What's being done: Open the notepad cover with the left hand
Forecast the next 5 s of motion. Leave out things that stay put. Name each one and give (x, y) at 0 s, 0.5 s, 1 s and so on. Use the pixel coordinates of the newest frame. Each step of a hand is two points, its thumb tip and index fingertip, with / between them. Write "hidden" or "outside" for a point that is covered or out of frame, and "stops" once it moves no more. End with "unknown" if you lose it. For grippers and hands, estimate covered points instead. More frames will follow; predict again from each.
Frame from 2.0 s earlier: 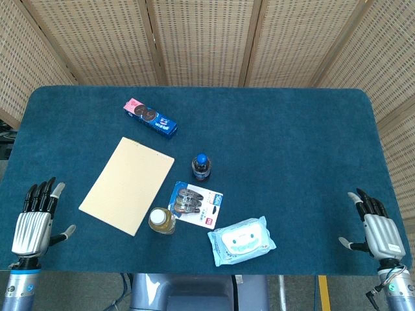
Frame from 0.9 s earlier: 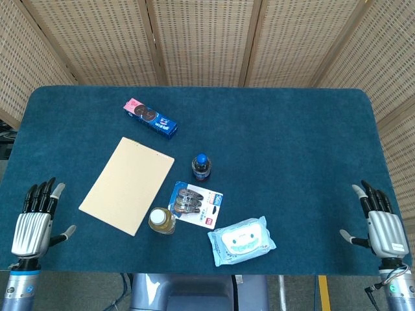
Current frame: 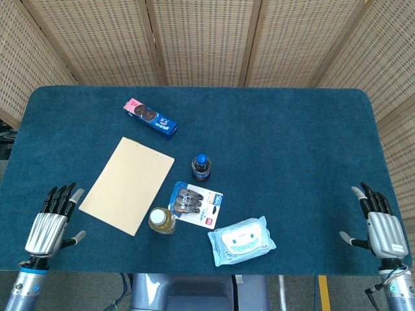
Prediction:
notepad with tan cover: (127, 186) (127, 186) (127, 186) (127, 186) (127, 186) (128, 185) (129, 181) (131, 178) (132, 176) stops
left robot hand: (84, 232)/(82, 190) (99, 231)/(107, 192) (106, 228)/(116, 191) (108, 227)/(119, 190) (109, 225)/(120, 189) (110, 221)/(120, 188) (111, 217)/(120, 187) (112, 213)/(121, 186) (115, 210)/(124, 187) (116, 208)/(125, 186) (114, 202)/(122, 180)

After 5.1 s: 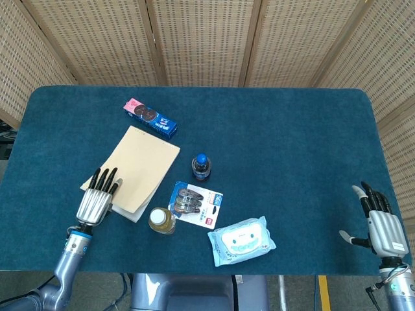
notepad with tan cover: (132, 174) (132, 174) (129, 177) (123, 189) (117, 201) (111, 215) (105, 227) (103, 233) (106, 234) (109, 231) (108, 220)
left robot hand: (113, 201)/(121, 179) (114, 196)/(118, 186) (110, 199)/(114, 189) (104, 212)/(109, 201) (98, 227)/(102, 218) (92, 243)/(97, 235) (85, 259)/(90, 250) (84, 266)/(89, 257) (85, 249)/(89, 243) (87, 203)/(90, 195) (89, 161)/(91, 152)

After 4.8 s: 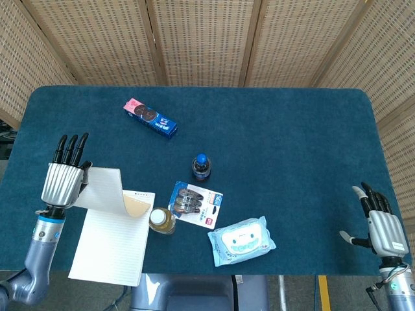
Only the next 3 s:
notepad with tan cover: (108, 226) (107, 208) (111, 195) (121, 197) stops
left robot hand: (88, 174)/(91, 164) (89, 138)/(91, 130) (88, 117)/(88, 103) (92, 124)/(90, 91) (94, 155)/(90, 121) (82, 197)/(79, 165) (75, 223)/(73, 190)

